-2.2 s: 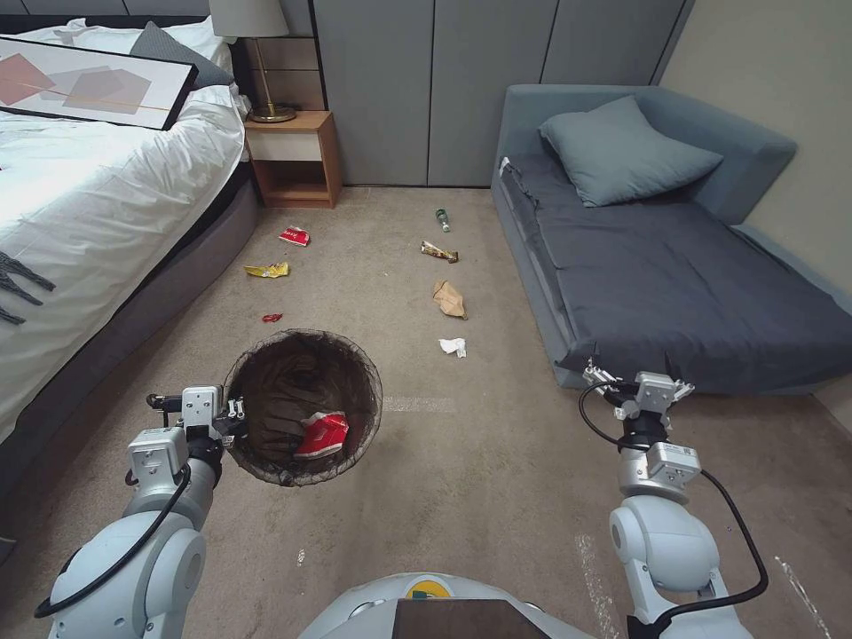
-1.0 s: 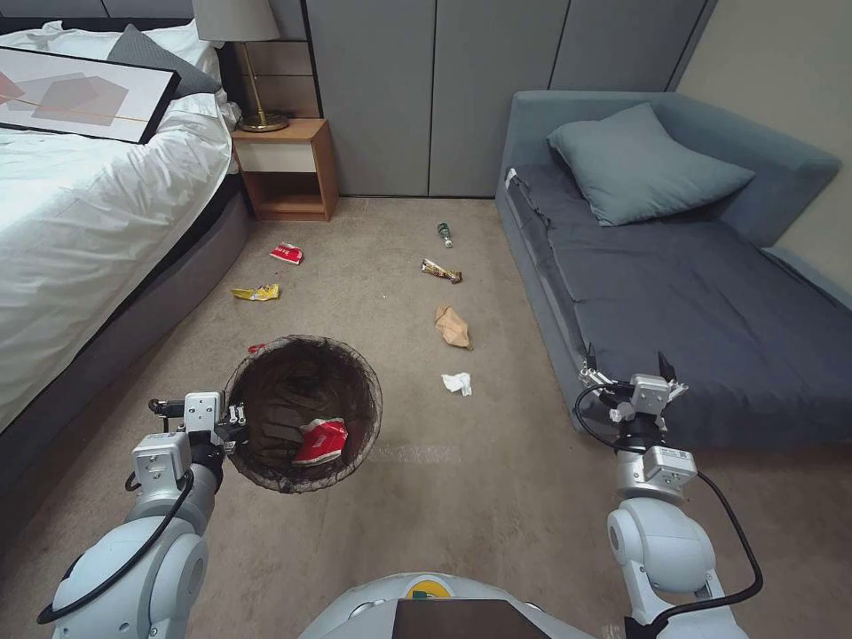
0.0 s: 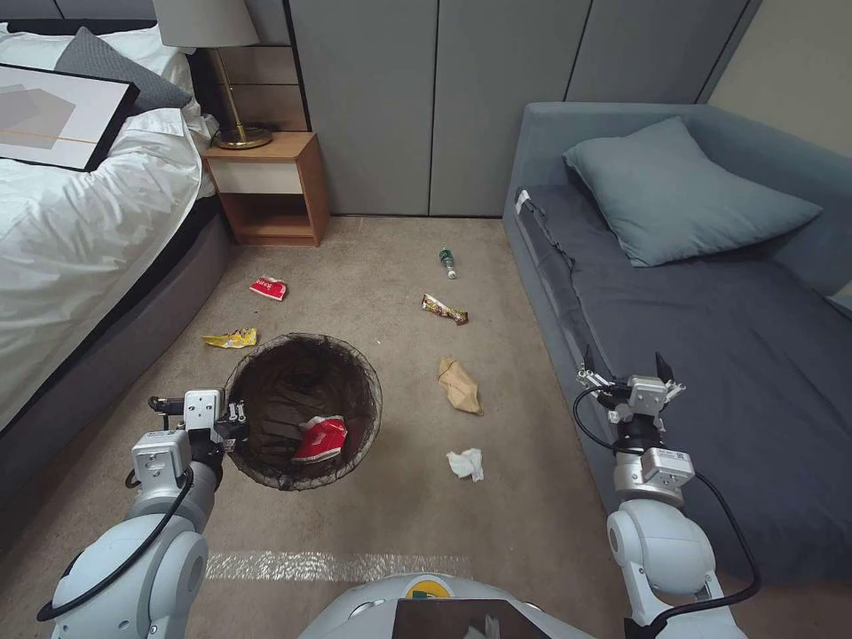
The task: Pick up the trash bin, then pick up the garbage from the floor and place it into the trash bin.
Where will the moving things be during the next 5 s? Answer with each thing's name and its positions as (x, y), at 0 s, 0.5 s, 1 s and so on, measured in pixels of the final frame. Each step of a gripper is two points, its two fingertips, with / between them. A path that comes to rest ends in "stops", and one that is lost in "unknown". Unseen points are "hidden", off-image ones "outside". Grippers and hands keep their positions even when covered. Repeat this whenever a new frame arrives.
robot's right gripper: (658, 354)/(591, 347) (655, 344)/(588, 338) (574, 337)/(526, 342) (503, 366)/(466, 373) (488, 400)/(452, 407) (493, 414)/(457, 420) (488, 435)/(451, 442) (487, 461)/(450, 468) (483, 467)/(449, 473) (471, 472)/(459, 474) (466, 472)/(466, 472)

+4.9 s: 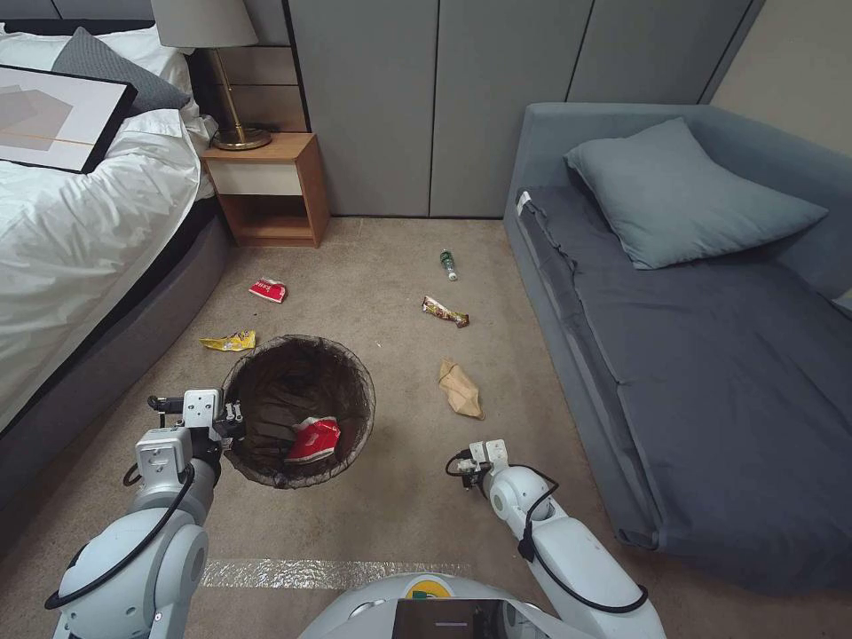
crumpled white tissue: (469, 469) (475, 441) (474, 361) (417, 299) (318, 289) (281, 353) (273, 389) (271, 403) (286, 448) (264, 453) (270, 452)
robot's right gripper: (465, 473)/(465, 473) (468, 446)/(468, 446) (475, 368)/(474, 368) (416, 300)/(416, 300) (326, 287)/(326, 287) (278, 356)/(278, 356) (268, 394)/(268, 394) (273, 392)/(254, 404) (297, 375)/(247, 403) (333, 354)/(284, 380) (489, 292)/(442, 298)

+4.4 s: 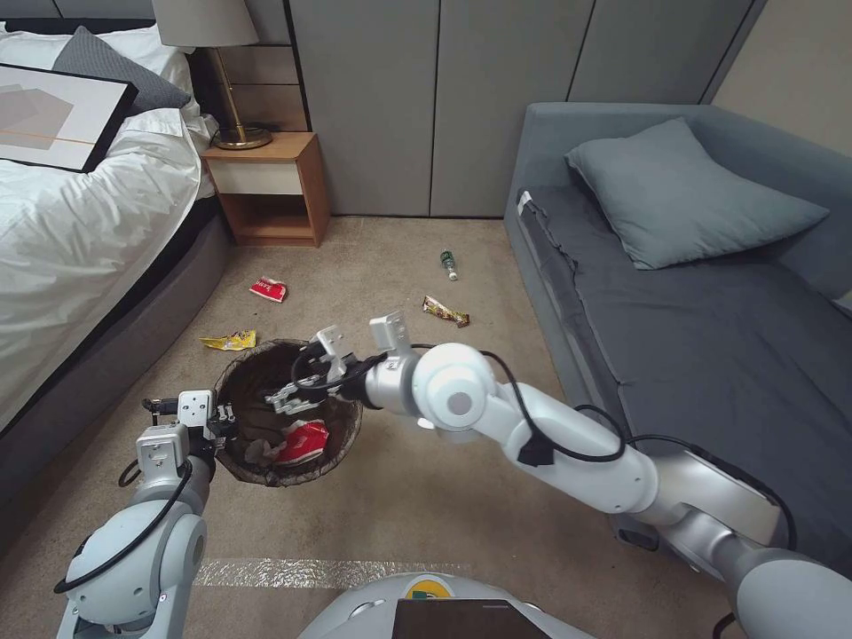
mesh trash bin with black liner: (288, 413) (293, 412) (298, 412) stops
crumpled white tissue: (262, 453) (269, 452) (276, 452) (282, 453) (285, 454) (284, 455) stops
crumpled brown paper: hidden hidden hidden (459, 390) (459, 390) (461, 393) (461, 407) (462, 422) (463, 437) (468, 464) (470, 478)
brown and gold snack wrapper: (445, 312) (445, 312) (445, 312) (445, 312) (445, 312) (446, 314) (446, 323) (446, 332) (446, 341) (448, 357) (449, 365)
flattened red paper cup: (302, 442) (308, 441) (314, 441) (319, 442) (324, 443) (322, 445) stops
robot's left gripper: (222, 388)/(225, 388) (225, 381)/(228, 381) (233, 383)/(236, 383) (240, 388)/(243, 388) stops
robot's right gripper: (313, 366)/(262, 394) (452, 292)/(406, 306) (615, 303)/(557, 298) (666, 339)/(598, 328) (656, 348)/(590, 336) stops

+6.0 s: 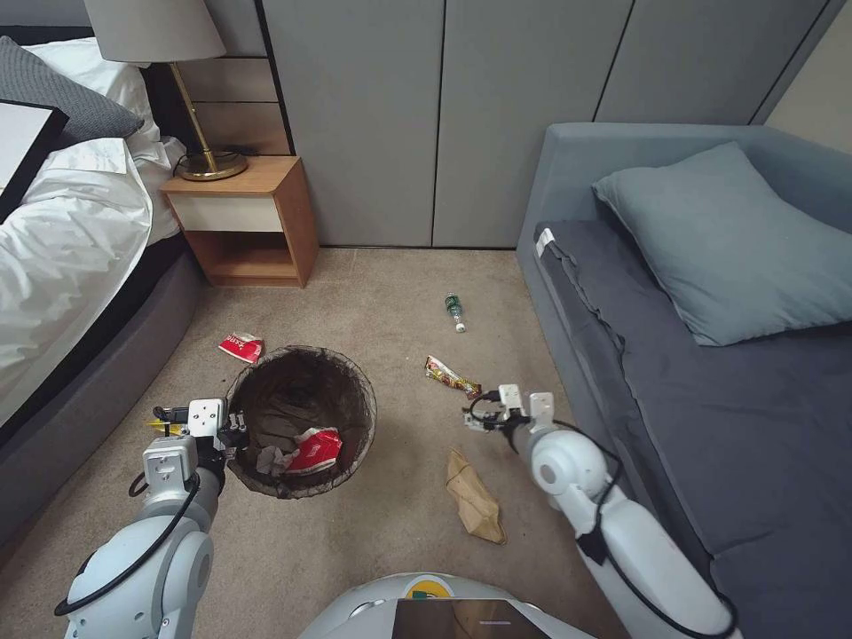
crumpled brown paper: (474, 498) (474, 498) (474, 498) (473, 503) (470, 507) (480, 474) (484, 435) (463, 373) (441, 311) (367, 321) (297, 348)
robot's right gripper: (497, 411)/(457, 414) (482, 438)/(444, 439) (482, 467)/(444, 468) (477, 486)/(445, 487) (466, 487)/(455, 487) (464, 477)/(463, 477) (486, 408)/(486, 408) (483, 346)/(483, 346) (437, 289)/(436, 289) (334, 286)/(333, 286) (259, 329)/(259, 329)

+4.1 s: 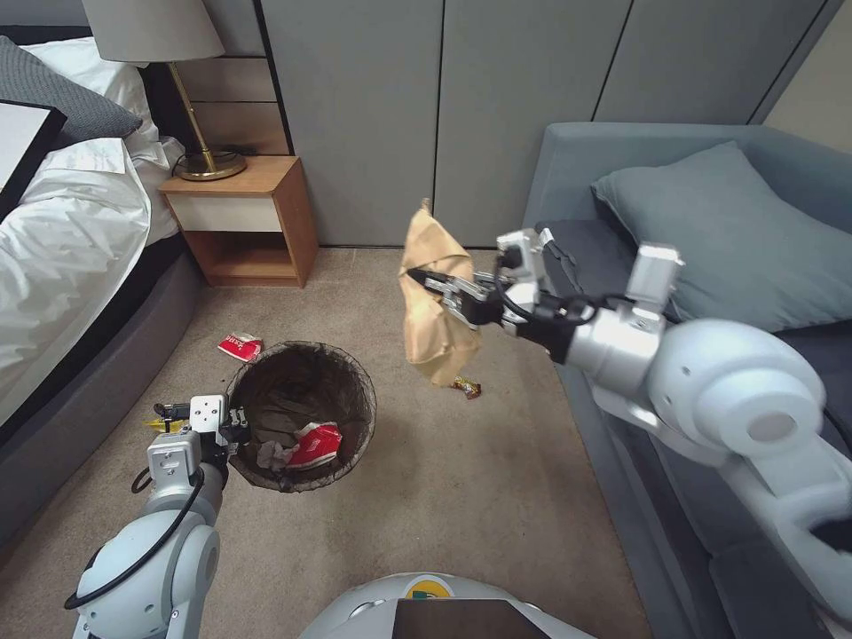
crumpled brown paper: (437, 298) (349, 326) (296, 352) (295, 373) (296, 397) (304, 431) (289, 437) stops
robot's right gripper: (423, 279)/(423, 279) (311, 297)/(311, 297) (253, 342)/(253, 342) (262, 378)/(262, 379) (278, 366)/(262, 374) (296, 359)/(254, 376) (328, 322)/(279, 337) (552, 257)/(498, 263) (681, 331)/(608, 322) (682, 346)/(611, 336) (665, 346)/(598, 338)

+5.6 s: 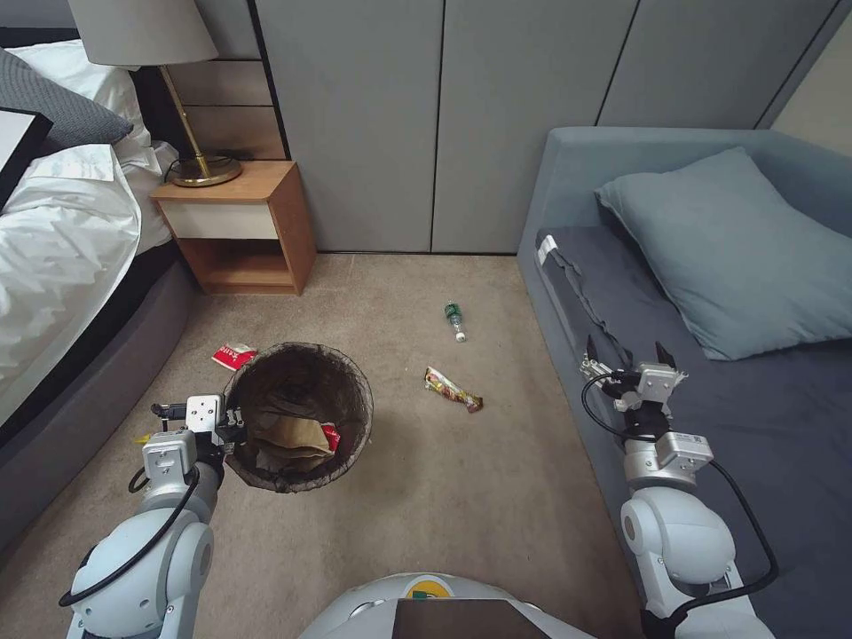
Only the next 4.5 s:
brown and gold snack wrapper: (453, 390) (458, 437) (462, 476) (463, 487) (464, 498) stops
robot's right gripper: (656, 343)/(590, 337) (656, 333)/(591, 331) (655, 337)/(590, 334) (608, 334)/(552, 342) (531, 386)/(491, 404) (467, 433)/(433, 454) (473, 456)/(439, 475) (460, 481)/(425, 501) (463, 488)/(435, 504) (455, 492)/(447, 497)

